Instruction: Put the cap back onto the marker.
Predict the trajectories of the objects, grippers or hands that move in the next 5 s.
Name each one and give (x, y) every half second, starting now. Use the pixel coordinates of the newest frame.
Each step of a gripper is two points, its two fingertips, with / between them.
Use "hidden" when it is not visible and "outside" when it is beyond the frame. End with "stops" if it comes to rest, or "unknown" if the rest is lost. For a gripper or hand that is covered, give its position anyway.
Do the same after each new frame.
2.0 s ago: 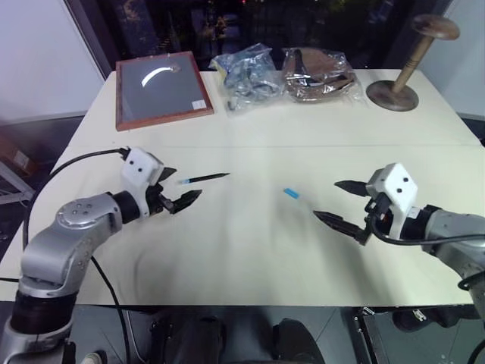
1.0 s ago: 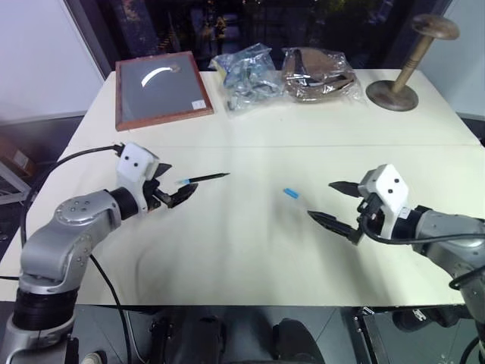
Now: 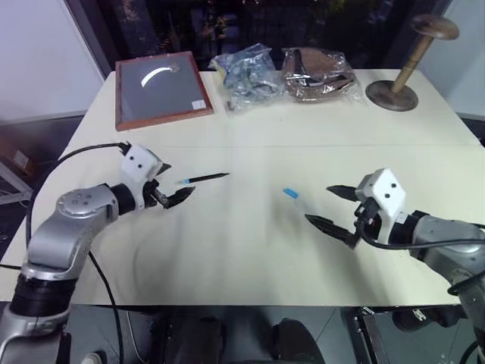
black marker: (203, 178) (203, 178) (203, 178) (203, 178) (204, 178) (208, 180) (208, 185) (203, 186) (204, 187) (218, 198) (227, 201)
blue marker cap: (291, 193) (291, 193) (291, 193) (291, 193) (291, 193) (289, 192) (287, 192) (286, 192) (287, 194) (287, 200) (279, 203)
left gripper: (171, 166)/(196, 187) (187, 159)/(202, 179) (202, 168)/(214, 187) (203, 172)/(208, 180) (206, 177)/(207, 180) (209, 179)/(211, 182) (209, 184)/(211, 187) (205, 184)/(206, 188) (206, 185)/(207, 189) (220, 195)/(220, 200) (229, 199)/(229, 203)
right gripper: (326, 188)/(304, 215) (318, 192)/(295, 217) (321, 199)/(293, 220) (328, 197)/(299, 218) (328, 193)/(299, 215) (315, 182)/(291, 202) (301, 180)/(281, 196) (293, 183)/(277, 196) (286, 189)/(281, 195) (283, 196)/(281, 202) (275, 199)/(274, 206)

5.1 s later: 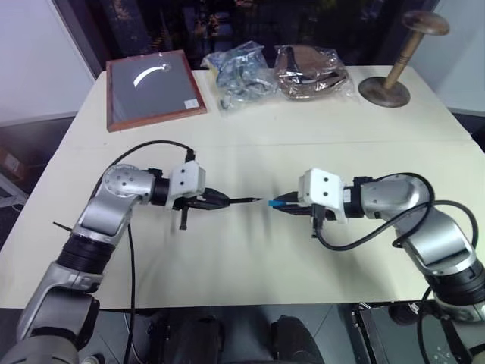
black marker: (229, 202) (231, 202) (231, 203) (232, 205) (233, 206) (233, 205) (233, 204) (232, 204) (229, 205) (217, 217) (203, 210)
blue marker cap: (277, 203) (273, 204) (274, 204) (275, 205) (273, 205) (269, 204) (265, 205) (263, 205) (259, 205) (244, 215) (223, 199)
left gripper: (230, 199)/(230, 203) (232, 199)/(232, 204) (233, 201)/(233, 206) (233, 203)/(233, 207) (235, 203)/(235, 208) (235, 203)/(235, 207) (236, 202)/(235, 206) (235, 202)/(234, 206) (230, 203)/(230, 208) (215, 215)/(215, 220) (200, 210)/(202, 214)
right gripper: (274, 199)/(272, 207) (270, 200)/(268, 208) (270, 200)/(269, 208) (272, 201)/(269, 209) (271, 201)/(268, 209) (266, 200)/(265, 209) (262, 200)/(260, 209) (260, 201)/(259, 209) (262, 197)/(260, 209) (276, 188)/(275, 218) (284, 181)/(275, 216)

